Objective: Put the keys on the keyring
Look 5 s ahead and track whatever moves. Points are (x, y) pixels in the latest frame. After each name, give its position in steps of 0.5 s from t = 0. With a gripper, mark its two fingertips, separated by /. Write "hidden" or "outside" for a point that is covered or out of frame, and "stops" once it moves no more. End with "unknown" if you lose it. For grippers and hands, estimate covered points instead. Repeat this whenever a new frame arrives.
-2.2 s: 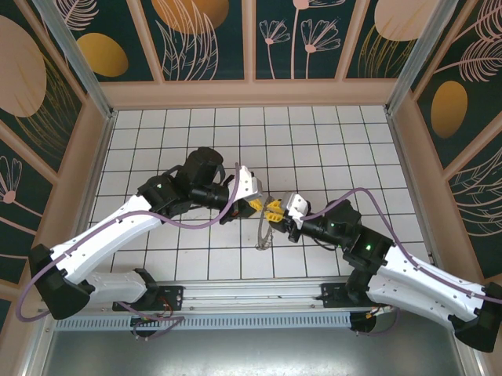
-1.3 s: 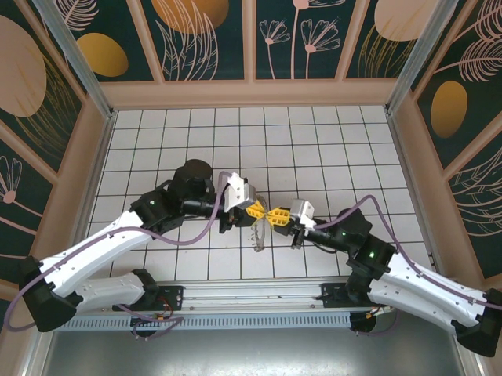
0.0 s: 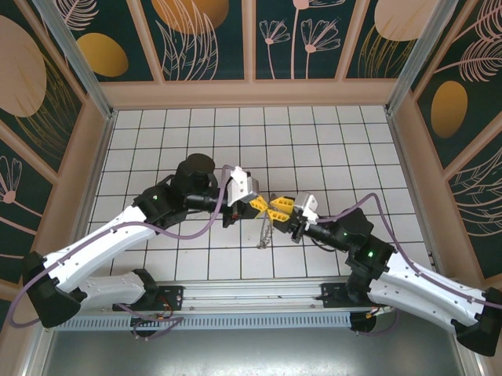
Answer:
large metal keyring with small rings: (267, 221) (260, 226) (261, 223) (262, 226) (264, 231) (270, 227) (268, 223) (260, 221) (236, 217) (207, 214) (202, 214)
key with yellow tag: (262, 213) (260, 215) (259, 216) (258, 221) (260, 221) (260, 219) (258, 215) (254, 208) (229, 207) (200, 202) (191, 201)
robot's left gripper: (267, 207)/(267, 207) (263, 212)/(263, 212) (261, 211)/(262, 216) (265, 208)/(265, 215) (266, 210)/(266, 215) (268, 212)/(268, 212) (265, 210)/(265, 210) (258, 205)/(258, 205) (227, 203)/(227, 203) (201, 199)/(201, 199) (191, 202)/(191, 202)
robot's right gripper: (267, 211)/(270, 204) (265, 213)/(265, 213) (270, 213)/(270, 213) (271, 215)/(271, 215) (270, 216)/(270, 216) (271, 214)/(271, 214) (271, 217)/(275, 207) (271, 211)/(278, 201) (264, 182)/(279, 172) (228, 180)/(239, 170) (219, 196)/(228, 187)

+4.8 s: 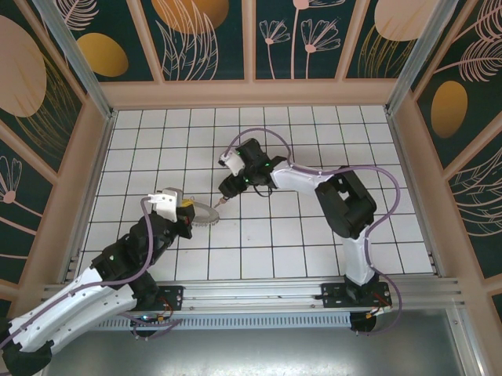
large metal keyring with small rings: (201, 213) (203, 214) (205, 216) (205, 216) (204, 216) (208, 218) (211, 220) (217, 221) (228, 225) (234, 227) (236, 227)
key with black tag: (224, 199) (222, 200) (222, 201) (222, 201) (221, 201) (226, 204) (239, 208) (252, 218) (257, 222) (265, 228) (267, 230)
key with yellow tag: (191, 201) (192, 202) (194, 202) (195, 203) (195, 203) (197, 204) (200, 206) (209, 210) (220, 211) (224, 211) (226, 212)
robot's left gripper: (192, 202)/(192, 202) (193, 204)/(193, 204) (195, 205)/(195, 205) (198, 205)/(198, 205) (197, 204)/(197, 204) (197, 204)/(197, 204) (202, 207)/(202, 207) (210, 210)/(210, 210) (222, 212)/(222, 212) (226, 212)/(226, 212) (228, 212)/(228, 212)
robot's right gripper: (222, 189)/(232, 179) (221, 198)/(229, 189) (220, 201)/(227, 192) (222, 203)/(228, 196) (225, 202)/(228, 198) (230, 202)/(230, 202) (243, 203)/(243, 203) (259, 221)/(259, 221) (261, 212)/(261, 212) (273, 225)/(273, 225) (271, 224)/(279, 221)

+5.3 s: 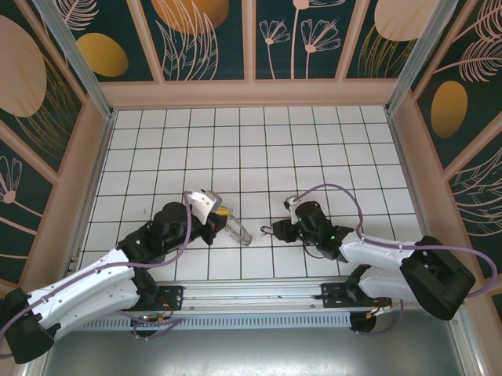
large metal keyring with small rings: (237, 227) (234, 225) (234, 222) (234, 221) (234, 221) (234, 223) (233, 221) (234, 222) (240, 226) (254, 235) (255, 234)
key with yellow tag: (227, 212) (227, 211) (226, 210) (226, 212) (226, 212) (226, 212) (226, 212) (227, 213) (234, 216) (246, 224) (249, 227)
robot's left gripper: (229, 212)/(229, 212) (229, 212)/(229, 212) (228, 208)/(228, 208) (228, 208)/(228, 208) (228, 208)/(228, 208) (228, 208)/(228, 208) (228, 208)/(228, 208) (229, 209)/(229, 209) (235, 210)/(235, 210) (251, 218)/(251, 218) (254, 222)/(254, 222)
robot's right gripper: (274, 225)/(282, 222) (276, 228)/(282, 228) (276, 232)/(283, 232) (276, 231)/(282, 232) (276, 230)/(280, 231) (274, 229)/(278, 230) (273, 231)/(273, 231) (271, 222)/(271, 222) (270, 216)/(270, 216) (264, 218)/(264, 218) (263, 221)/(263, 221)

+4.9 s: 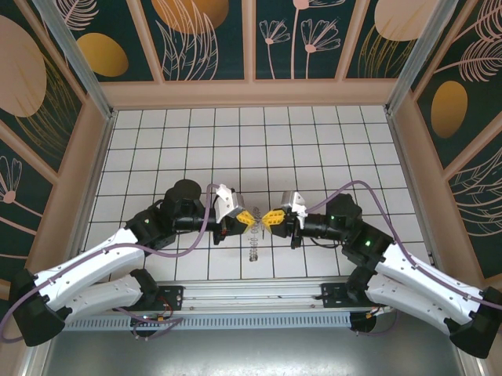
robot's right gripper: (263, 221)/(263, 221) (265, 219)/(265, 219) (263, 222)/(263, 222) (263, 223)/(263, 223) (261, 226)/(261, 226) (264, 227)/(264, 227) (262, 233)/(263, 227) (276, 222)/(278, 216) (264, 221)/(266, 215) (261, 224)/(263, 217) (259, 224)/(260, 217)

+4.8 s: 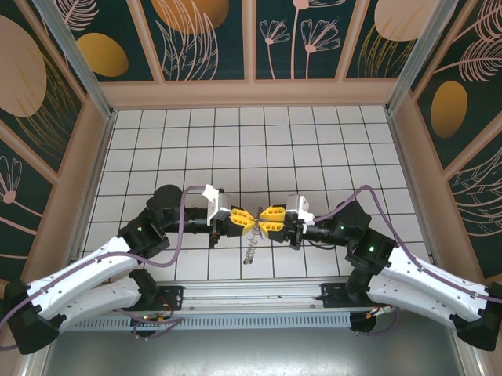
large metal keyring with small rings: (253, 236) (255, 237) (251, 233) (251, 231) (253, 232) (253, 227) (253, 226) (256, 229) stops
key with yellow tag: (248, 228) (248, 228) (247, 225) (247, 224) (247, 222) (247, 220) (247, 221) (249, 223) (250, 221) stops
robot's left gripper: (255, 222)/(255, 222) (255, 222)/(255, 222) (252, 215)/(253, 217) (251, 220)/(251, 220) (252, 218)/(252, 218) (253, 210)/(253, 210) (254, 217)/(254, 217) (255, 216)/(255, 216) (255, 214)/(255, 214) (257, 211)/(257, 213) (258, 215)/(258, 215)
robot's right gripper: (259, 224)/(261, 217) (257, 222)/(258, 220) (253, 217)/(253, 217) (254, 220)/(254, 220) (252, 219)/(253, 215) (253, 209)/(253, 209) (256, 218)/(257, 212) (258, 216)/(258, 211) (257, 213)/(257, 213) (258, 211)/(258, 211) (259, 215)/(261, 208)

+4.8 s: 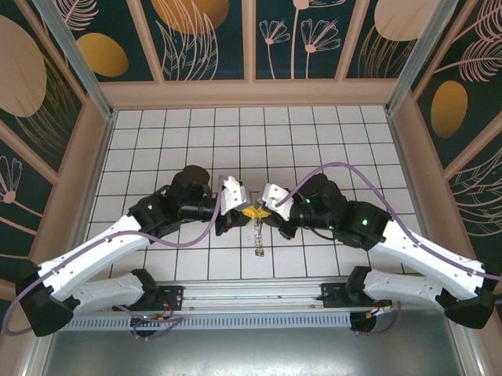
robot's left gripper: (257, 215)/(257, 215) (258, 214)/(258, 214) (258, 214)/(258, 214) (258, 215)/(258, 215) (260, 214)/(260, 214) (260, 214)/(260, 214) (261, 206)/(261, 206) (261, 214)/(261, 214) (262, 214)/(262, 214) (261, 214)/(261, 214) (261, 202)/(262, 206)

